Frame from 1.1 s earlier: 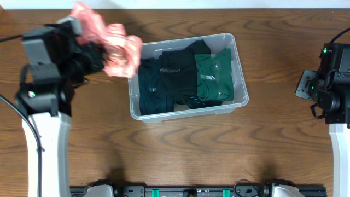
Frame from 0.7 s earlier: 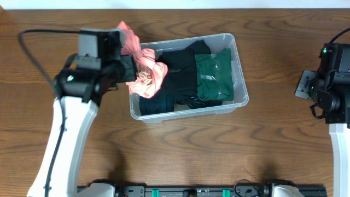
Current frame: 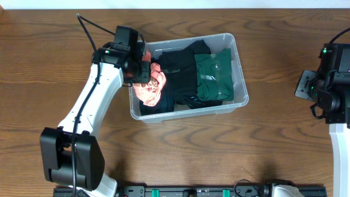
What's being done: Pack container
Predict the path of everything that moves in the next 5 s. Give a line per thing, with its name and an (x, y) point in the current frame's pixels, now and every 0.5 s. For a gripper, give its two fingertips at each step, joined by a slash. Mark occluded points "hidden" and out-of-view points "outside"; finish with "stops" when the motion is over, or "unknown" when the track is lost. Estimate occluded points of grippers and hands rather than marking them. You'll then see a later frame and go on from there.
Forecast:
robot's left gripper: (140, 74)/(147, 75) (146, 77)/(147, 77) (141, 68)/(142, 69) (140, 74)/(155, 79) (127, 58)/(155, 67) (139, 61)/(159, 67) (138, 66)/(161, 74) (90, 58)/(121, 55) (75, 83)/(104, 72) (79, 120)/(108, 111) (82, 135)/(111, 125)
robot's right gripper: (312, 83)/(321, 86) (312, 83)/(321, 86) (312, 83)/(321, 86) (312, 83)/(321, 86) (312, 83)/(321, 86) (311, 84)/(320, 87) (310, 83)/(320, 86) (276, 69)/(306, 72) (249, 76)/(279, 75) (254, 115)/(286, 112) (256, 140)/(288, 138)

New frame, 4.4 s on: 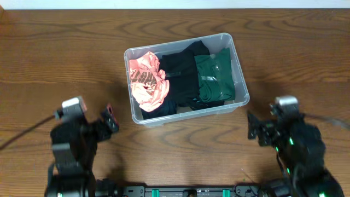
robot's left gripper: (79, 116)/(108, 107) (81, 133)/(110, 124) (83, 139)/(112, 129) (83, 139)/(112, 129) (83, 139)/(112, 129) (83, 139)/(112, 129) (80, 128)/(109, 120) (91, 113)/(118, 109) stops
robot's right gripper: (251, 111)/(283, 108) (256, 137)/(288, 135) (264, 141)/(296, 141) (258, 111)/(289, 112) (255, 111)/(285, 112) stops

